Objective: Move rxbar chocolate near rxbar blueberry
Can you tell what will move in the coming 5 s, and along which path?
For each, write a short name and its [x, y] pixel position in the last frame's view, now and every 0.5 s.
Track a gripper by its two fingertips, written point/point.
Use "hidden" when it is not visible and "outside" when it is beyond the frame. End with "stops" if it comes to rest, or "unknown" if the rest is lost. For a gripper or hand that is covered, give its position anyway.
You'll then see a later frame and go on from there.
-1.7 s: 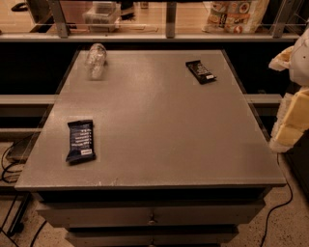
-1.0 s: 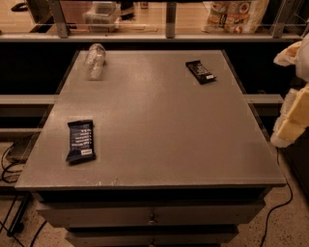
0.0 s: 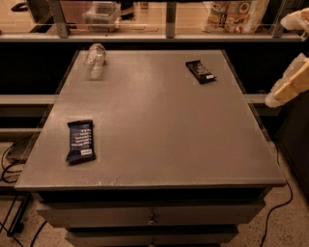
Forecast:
robot gripper: [268, 102]/[282, 23] [264, 99]/[280, 21] [245, 92]/[265, 20] [226, 85]/[250, 22] [217, 84]/[247, 31] [208, 82]/[242, 43] [203, 83]/[238, 50] [196, 85]/[229, 55] [183, 83]/[212, 58] [182, 81]/[211, 58] [183, 80]/[209, 61]

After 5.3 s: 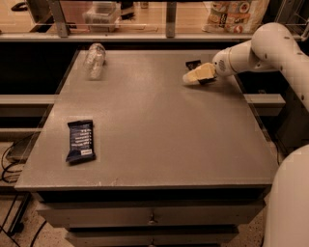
black rxbar chocolate bar: [201, 72] [200, 72] [196, 70] [189, 63] [184, 58] [180, 53] [167, 54] [143, 61] [122, 75] [104, 91] [100, 104]
robot gripper: [185, 79]/[209, 63] [189, 76]/[198, 68] [190, 73]/[195, 68] [184, 65]/[189, 60] [180, 60]/[185, 55] [176, 56]/[181, 50] [164, 57]/[169, 50] [141, 66]/[146, 55] [121, 81]/[125, 67] [103, 98]/[107, 82] [98, 112]/[105, 86]

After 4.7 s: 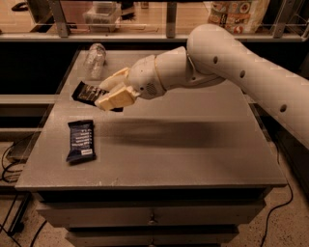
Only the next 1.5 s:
black rxbar chocolate bar: [98, 97] [101, 107] [105, 117] [107, 123]
robot gripper: [97, 104]/[100, 87] [98, 116]/[107, 86] [100, 128]/[113, 84] [101, 136]/[117, 83]

